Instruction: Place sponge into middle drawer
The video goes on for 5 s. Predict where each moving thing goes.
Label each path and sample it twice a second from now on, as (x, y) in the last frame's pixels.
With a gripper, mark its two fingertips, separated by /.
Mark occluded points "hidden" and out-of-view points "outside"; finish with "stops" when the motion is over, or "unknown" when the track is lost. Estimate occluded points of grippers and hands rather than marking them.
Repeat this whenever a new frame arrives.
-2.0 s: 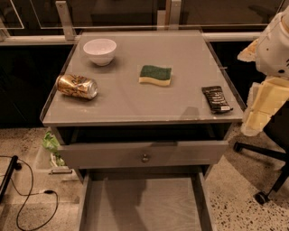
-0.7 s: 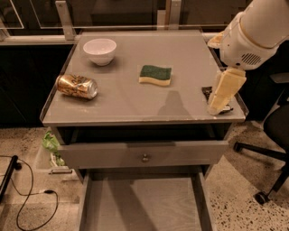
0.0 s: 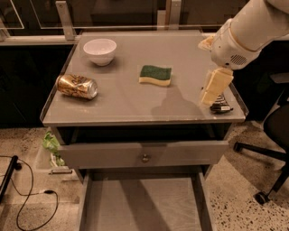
green and yellow sponge: (155, 75) (155, 75) (155, 75) (155, 75) (155, 75) (155, 75) (153, 76) (151, 79) (150, 81) (152, 81) (161, 80)
robot gripper: (203, 105)/(199, 46) (191, 101)/(188, 47) (179, 98)/(177, 49) (169, 96)/(169, 52) (165, 97)/(166, 58) (162, 96)/(164, 62) (160, 94)/(161, 69) (160, 92)/(159, 74) (159, 92)/(158, 76) (162, 92)/(161, 76) (171, 92)/(170, 74)

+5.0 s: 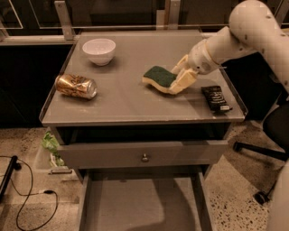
robot gripper: (171, 92)/(170, 74) (171, 93)/(169, 75) (170, 89)/(170, 72) (171, 95)/(174, 62) (168, 98)/(175, 59) (163, 99)/(175, 59) (158, 100)/(174, 60) (154, 96)/(173, 61) (150, 92)/(171, 62) (149, 91)/(172, 63) (152, 89)/(170, 66)

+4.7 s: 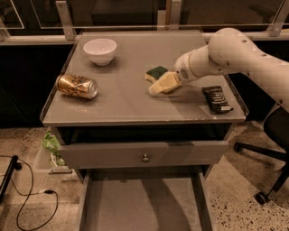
green and yellow sponge: (163, 79) (162, 77) (161, 76) (161, 76) (162, 77) (176, 90) (190, 103) (201, 117) (209, 132) (211, 144) (202, 148)
robot gripper: (150, 92)/(173, 64) (152, 87)/(169, 67) (154, 84)/(167, 69) (156, 83)/(166, 69) (158, 84)/(165, 69) (172, 99)/(178, 80) (186, 114)/(192, 92) (199, 130)/(203, 104) (207, 146)/(209, 119) (209, 158)/(210, 131) (200, 162)/(201, 135)

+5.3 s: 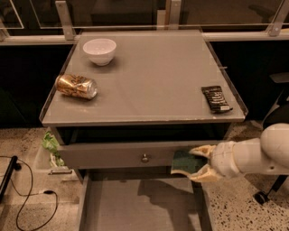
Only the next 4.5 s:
green and yellow sponge: (190, 165) (187, 178) (186, 183) (184, 187) (182, 194) (178, 200) (170, 204) stops
robot gripper: (189, 177)/(190, 152) (186, 191)/(188, 167) (185, 196)/(187, 173) (184, 199)/(185, 176) (182, 205)/(184, 185) (177, 211)/(180, 190) (170, 216)/(172, 195) (170, 216)/(172, 195) (170, 217)/(172, 196) (174, 227)/(177, 187)

